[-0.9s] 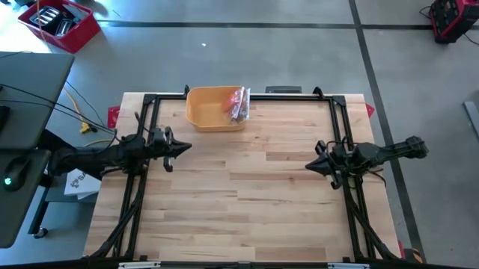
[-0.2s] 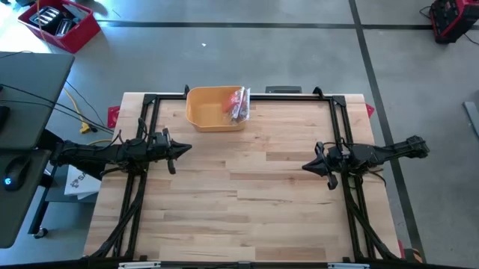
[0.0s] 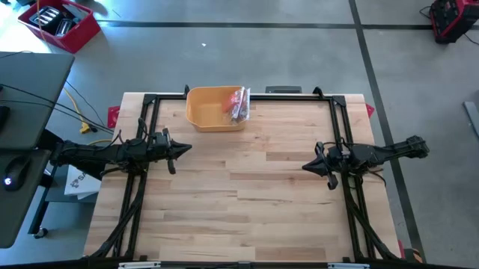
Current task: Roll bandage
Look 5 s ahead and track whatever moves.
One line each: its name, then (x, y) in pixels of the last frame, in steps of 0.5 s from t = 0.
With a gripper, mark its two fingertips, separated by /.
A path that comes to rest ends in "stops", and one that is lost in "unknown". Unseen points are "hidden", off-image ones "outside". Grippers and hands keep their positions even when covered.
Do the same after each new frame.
robot's left gripper: (192, 147)/(192, 147) (186, 140)/(186, 140) (186, 137)/(186, 137) (186, 136)/(186, 136) (187, 141)/(187, 141) stops
robot's right gripper: (302, 168)/(302, 168) (301, 153)/(301, 153) (302, 139)/(302, 139) (301, 139)/(301, 139) (305, 164)/(305, 164) (298, 154)/(298, 154) stops

